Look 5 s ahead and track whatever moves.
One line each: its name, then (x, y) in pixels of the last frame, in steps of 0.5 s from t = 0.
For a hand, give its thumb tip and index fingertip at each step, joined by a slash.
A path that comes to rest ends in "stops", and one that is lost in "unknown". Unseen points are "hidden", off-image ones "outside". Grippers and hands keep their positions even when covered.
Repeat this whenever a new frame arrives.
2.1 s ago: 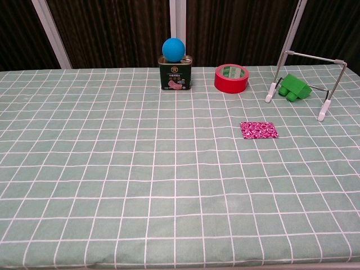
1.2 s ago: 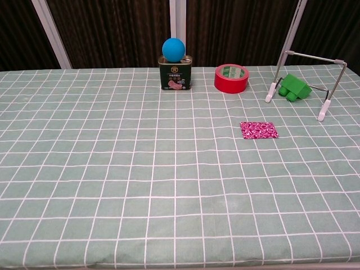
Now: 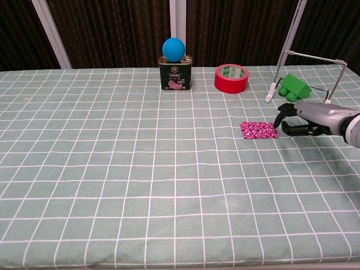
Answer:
pink patterned playing card: (259, 130) (249, 131) (238, 132) (238, 132) (232, 133) (208, 134) stops
pink patterned playing card: (259, 130) (256, 130) (253, 130) (252, 130) (251, 131) (246, 131) (246, 131) (246, 131) (246, 131) (245, 133) (247, 144)
five-fingered robot hand: (283, 123)/(275, 127) (265, 125)/(259, 131) (244, 126)/(237, 131) (263, 123)/(256, 127) (257, 129)/(251, 133) (233, 130)/(228, 134) (259, 119)/(252, 123) (257, 127)/(251, 132) (264, 121)/(257, 125) (253, 124)/(247, 128) (258, 134)/(250, 137)

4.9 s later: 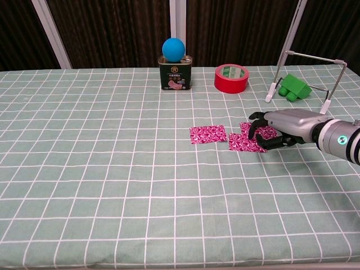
pink patterned playing card: (259, 130) (259, 130) (259, 130) (259, 130) (258, 130) (258, 130) (258, 129) (259, 127) (237, 119) (208, 129) (206, 133)
five-fingered robot hand: (258, 135)/(250, 138) (260, 128)/(253, 130) (269, 136)/(260, 117) (264, 138)/(257, 120) (262, 140)/(256, 122) (262, 139)/(256, 121) (262, 139)/(256, 121) (263, 135)/(259, 118) (244, 127)/(238, 109) (213, 136)/(208, 120) (210, 140)/(206, 123)

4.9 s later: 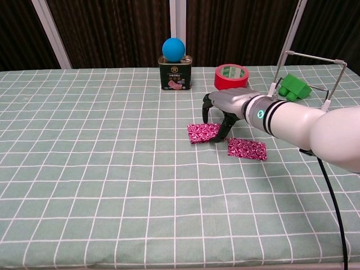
pink patterned playing card: (247, 149) (247, 149) (247, 149) (247, 149) (247, 149) (247, 149) (247, 149) (248, 148) (238, 133) (211, 130) (205, 134)
five-fingered robot hand: (209, 140)/(205, 123) (212, 141)/(208, 124) (210, 143)/(205, 125) (237, 140)/(231, 119) (244, 153)/(238, 132) (248, 160)/(242, 139) (247, 160)/(242, 139) (248, 159)/(243, 139) (240, 143)/(234, 123) (213, 138)/(205, 120) (206, 142)/(199, 124)

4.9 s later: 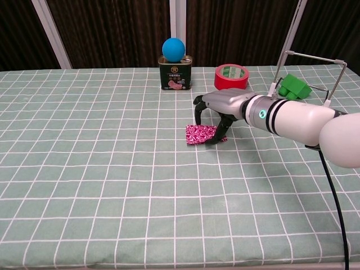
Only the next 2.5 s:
five-fingered robot hand: (205, 142)/(199, 124) (209, 141)/(201, 123) (211, 141)/(203, 123) (211, 139)/(203, 120) (240, 119)/(233, 90) (325, 94)/(331, 42)

